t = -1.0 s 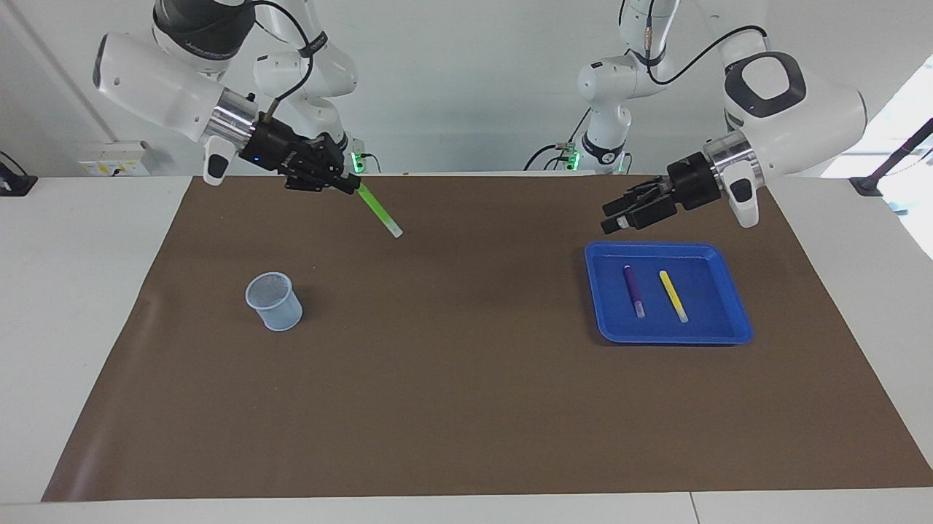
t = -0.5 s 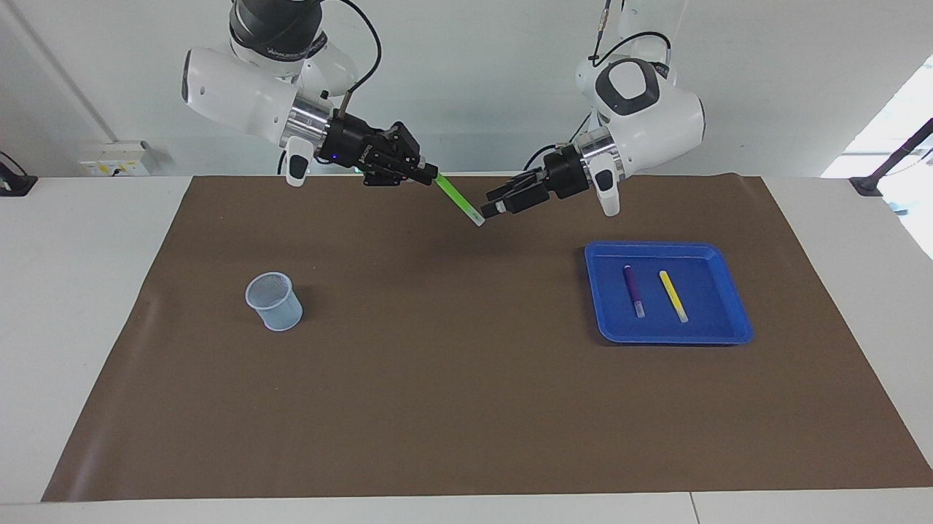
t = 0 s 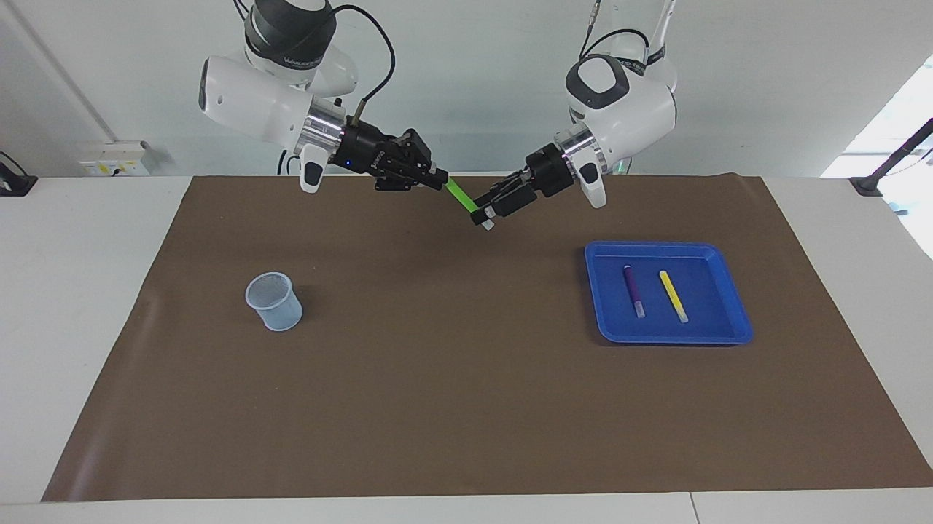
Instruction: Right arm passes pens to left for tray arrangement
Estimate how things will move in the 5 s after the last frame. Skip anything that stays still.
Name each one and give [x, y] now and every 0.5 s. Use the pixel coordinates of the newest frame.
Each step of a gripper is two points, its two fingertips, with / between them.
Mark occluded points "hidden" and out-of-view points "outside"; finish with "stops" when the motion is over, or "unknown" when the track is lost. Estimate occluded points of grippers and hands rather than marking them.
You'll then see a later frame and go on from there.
green pen: [468, 204] [468, 204] [468, 204] [468, 203] [468, 201] [467, 201] [515, 221] [559, 234] [641, 253] [698, 274] [711, 290]
robot's left gripper: [474, 219]/[474, 208] [475, 217]/[474, 207] [474, 217]/[473, 209] [471, 215]/[471, 212] [472, 214]/[472, 211] [475, 214]/[475, 212] [527, 233]/[527, 230] [564, 245]/[567, 242] [643, 263]/[650, 262] [703, 290]/[712, 290] [710, 301]/[718, 301]
robot's right gripper: [443, 184]/[447, 179] [443, 184]/[448, 179] [443, 184]/[448, 179] [442, 185]/[446, 180] [441, 186]/[449, 178] [398, 208]/[431, 182] [321, 237]/[361, 221] [239, 251]/[289, 246] [169, 225]/[222, 227] [159, 199]/[211, 204] [171, 198]/[223, 203]

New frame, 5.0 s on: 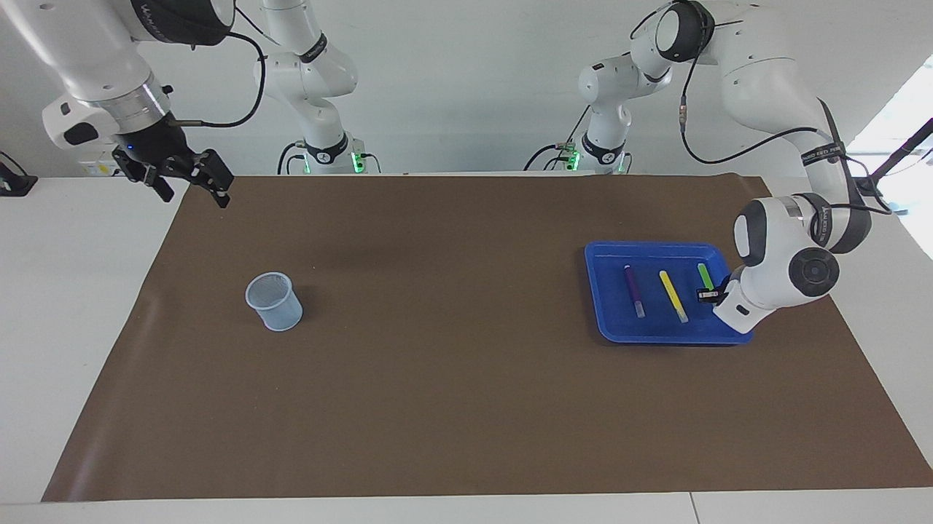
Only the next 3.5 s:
robot's left gripper: [710, 301]/[718, 300] [699, 303]/[707, 302] [700, 302]/[711, 300] [689, 303]/[728, 297] [698, 296]/[740, 289] [714, 226]/[762, 218] [692, 196]/[739, 191] [692, 182]/[738, 177]
robot's right gripper: [170, 197]/[222, 203] [189, 198]/[241, 203] stops

